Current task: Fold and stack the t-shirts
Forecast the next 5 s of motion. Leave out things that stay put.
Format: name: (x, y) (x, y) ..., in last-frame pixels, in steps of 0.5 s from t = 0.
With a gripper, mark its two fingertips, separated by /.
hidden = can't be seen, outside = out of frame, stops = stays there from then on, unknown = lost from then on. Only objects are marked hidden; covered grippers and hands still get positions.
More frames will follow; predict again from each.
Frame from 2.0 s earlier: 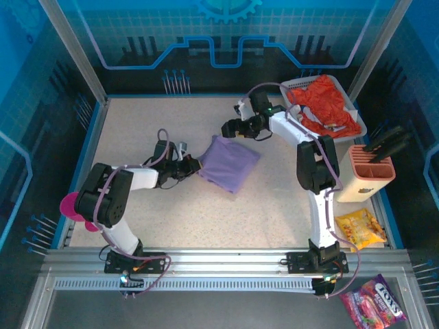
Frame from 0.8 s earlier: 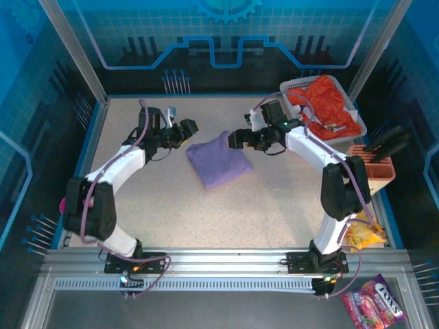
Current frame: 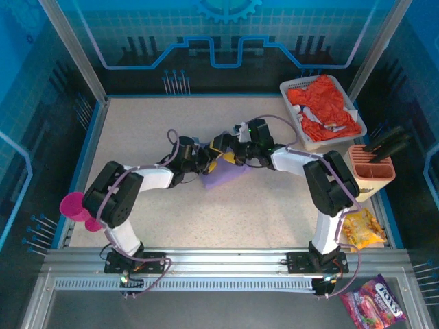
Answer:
folded purple t-shirt: (219, 160) (218, 158) (217, 156) (216, 154) (215, 152) (213, 150) (213, 149) (213, 149) (213, 149) (214, 149) (202, 147)
robot's left gripper: (215, 159)/(222, 150) (208, 150)/(214, 142) (202, 138)/(208, 130) (215, 161)/(221, 153) (206, 164)/(211, 156) (193, 147)/(198, 137) (186, 142)/(197, 137) (189, 148)/(198, 144) (181, 149)/(191, 145) (192, 152)/(201, 149) (188, 147)/(189, 147)
robot's right gripper: (211, 144)/(222, 155) (208, 144)/(217, 155) (204, 128)/(212, 138) (206, 122)/(215, 134) (210, 124)/(218, 137) (213, 119)/(222, 133) (223, 109)/(230, 122) (243, 122)/(248, 137) (245, 124)/(250, 139) (246, 124)/(251, 138) (249, 124)/(254, 138)

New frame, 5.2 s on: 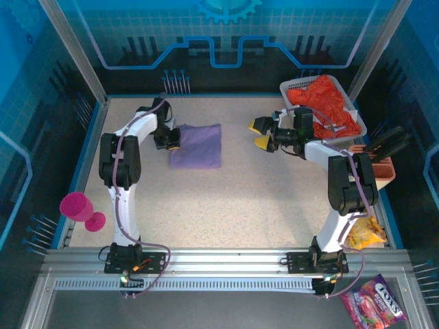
folded purple t-shirt: (197, 147) (165, 142) (136, 136) (136, 136) (136, 136) (135, 138) (133, 144) (130, 149) stops
robot's left gripper: (175, 147)/(175, 147) (135, 138)/(136, 138) (115, 137)/(117, 138) (108, 125)/(128, 127) (135, 129)/(153, 126) (138, 143)/(155, 140) (132, 152)/(148, 149) (132, 146)/(154, 142) (162, 148)/(183, 144) (159, 152)/(179, 147) (157, 152)/(176, 147)
robot's right gripper: (249, 125)/(254, 139) (249, 132)/(256, 146) (244, 133)/(252, 146) (241, 136)/(250, 149) (242, 141)/(251, 154) (243, 143)/(251, 155) stops

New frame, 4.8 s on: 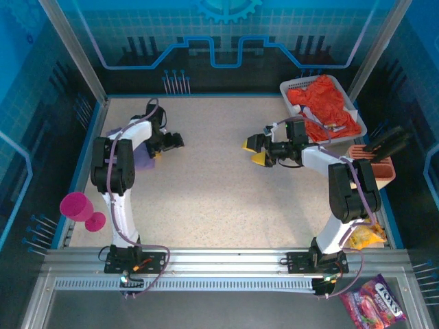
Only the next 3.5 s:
folded purple t-shirt: (130, 149) (125, 148) (121, 147) stops
robot's left gripper: (158, 152)/(177, 147) (155, 152)/(174, 147) (144, 150)/(163, 145) (155, 145)/(174, 140) (151, 147)/(173, 145) (143, 156)/(166, 155) (141, 157)/(164, 156) (141, 151)/(164, 151)
robot's right gripper: (243, 145)/(251, 157) (243, 145)/(251, 157) (243, 145)/(251, 157) (244, 141)/(253, 153) (266, 134)/(287, 138) (281, 141)/(304, 140) (285, 136)/(308, 135) (284, 153)/(308, 151)

